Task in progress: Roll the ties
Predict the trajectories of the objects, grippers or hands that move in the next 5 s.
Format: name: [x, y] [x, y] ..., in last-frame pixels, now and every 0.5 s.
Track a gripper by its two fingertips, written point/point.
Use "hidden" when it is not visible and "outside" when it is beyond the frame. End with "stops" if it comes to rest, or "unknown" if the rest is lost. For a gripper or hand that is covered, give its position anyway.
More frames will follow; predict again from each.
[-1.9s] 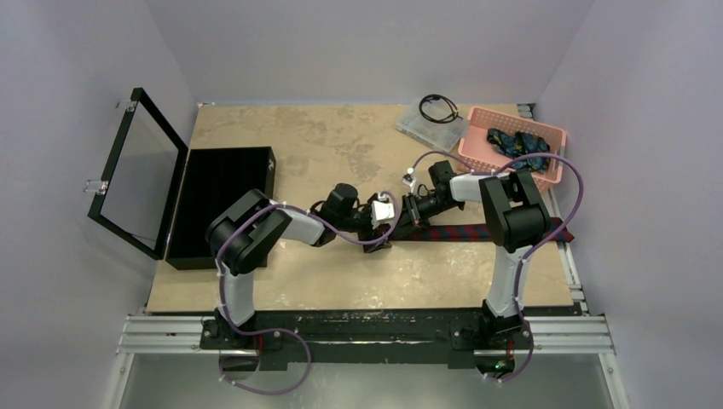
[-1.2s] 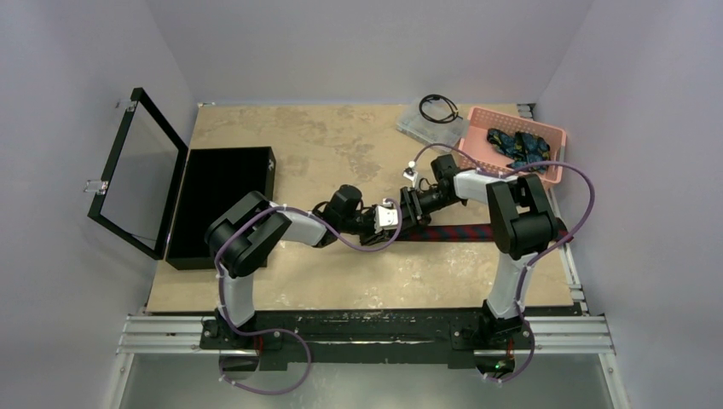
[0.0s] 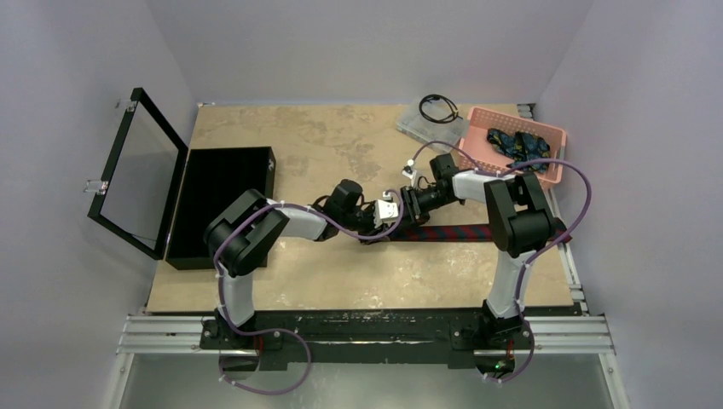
robot's left gripper: [388, 231]/[389, 239] [387, 231]/[389, 239] [387, 231]/[388, 239] [386, 226]/[388, 245] [392, 228]/[394, 247] [384, 233]/[383, 242] [366, 231]/[368, 247] [370, 232]/[371, 243] [380, 232]/[381, 241] [382, 231]/[385, 245] [382, 221]/[386, 238]

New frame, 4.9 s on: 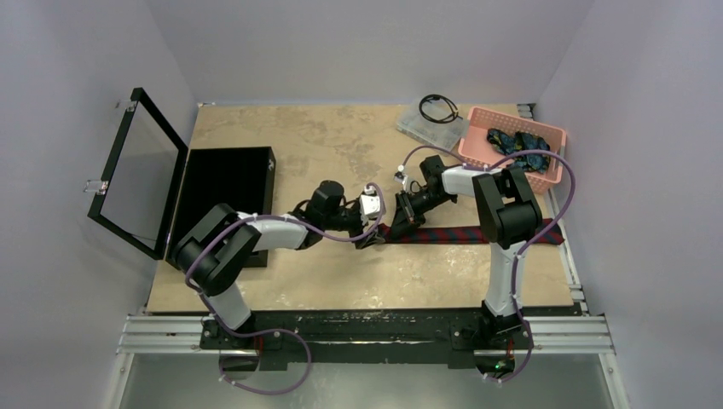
robot's left gripper: [380, 221]/[384, 239] [378, 220]/[383, 228] [372, 225]/[376, 230] [371, 225]/[376, 230] [368, 216]/[378, 240] [378, 224]/[385, 243] [380, 233]/[381, 238] [371, 232]/[375, 251] [382, 221]/[385, 250] [379, 237]/[379, 246] [378, 237]/[378, 246]

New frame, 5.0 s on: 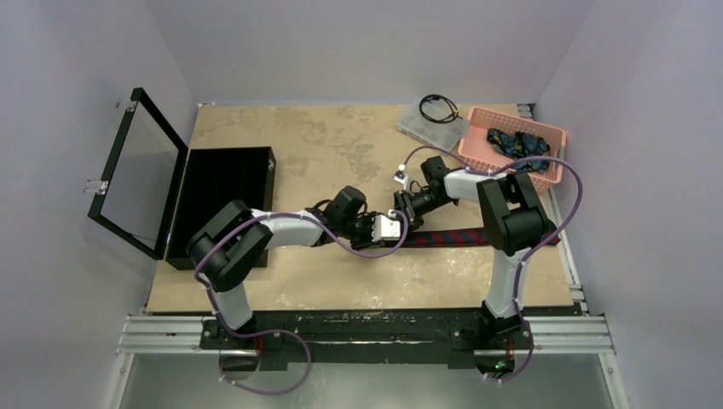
robot's left gripper: [378, 237]/[378, 246] [373, 230]/[375, 255] [384, 231]/[386, 251] [384, 238]/[384, 246] [365, 236]/[368, 256] [373, 233]/[375, 244] [390, 233]/[391, 242] [388, 236]/[389, 244] [389, 236]/[390, 244] [389, 236]/[390, 244] [379, 234]/[382, 256]
robot's right gripper: [385, 236]/[387, 236] [389, 237]/[389, 237] [389, 238]/[389, 238] [390, 238]/[390, 238] [391, 242]/[391, 242] [391, 242]/[391, 242] [391, 242]/[391, 242] [391, 242]/[392, 242] [400, 233]/[405, 234] [394, 242]/[396, 242] [396, 243]/[396, 243]

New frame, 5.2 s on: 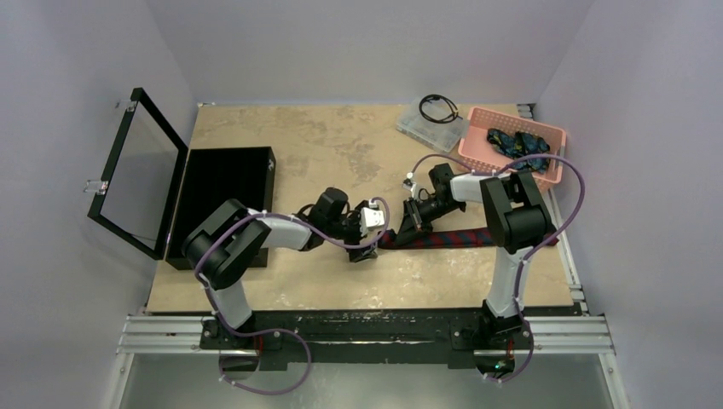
robot's left gripper: [374, 230]/[377, 256] [371, 218]/[373, 249] [351, 219]/[350, 252] [377, 239]/[373, 268] [381, 235]/[380, 258] [382, 242]/[381, 252] [381, 243]/[381, 251] [381, 242]/[382, 250] [382, 241]/[383, 250] [381, 236]/[383, 261] [385, 238]/[386, 247]

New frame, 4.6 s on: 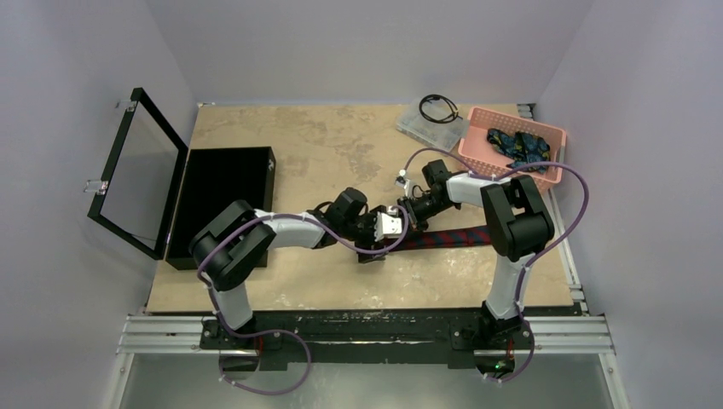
robot's right gripper: [391, 242]/[391, 242] [389, 240]/[389, 240] [386, 240]/[388, 240] [391, 239]/[391, 239] [391, 240]/[391, 240] [389, 239]/[391, 239] [393, 230]/[400, 230] [390, 236]/[391, 236] [400, 241]/[400, 241] [401, 242]/[401, 242] [393, 239]/[393, 239]

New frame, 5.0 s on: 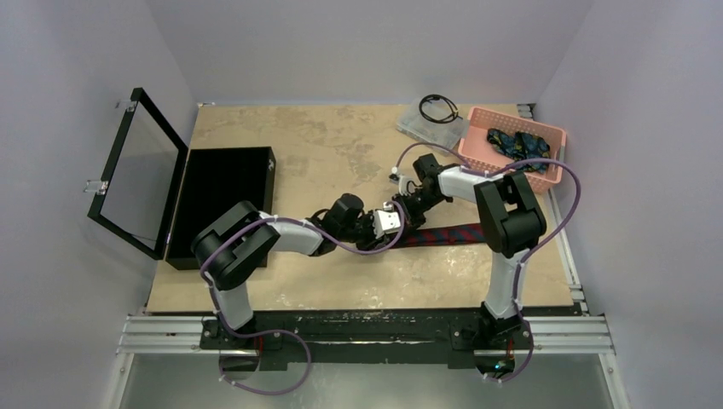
robot's right gripper: [392, 238]/[392, 238] [392, 242]/[392, 242] [392, 243]/[392, 243] [391, 242]/[391, 242] [391, 239]/[391, 239] [391, 240]/[391, 240] [392, 240]/[392, 240] [392, 240]/[392, 240] [393, 237]/[397, 236] [399, 223]/[406, 224] [393, 231]/[393, 231]

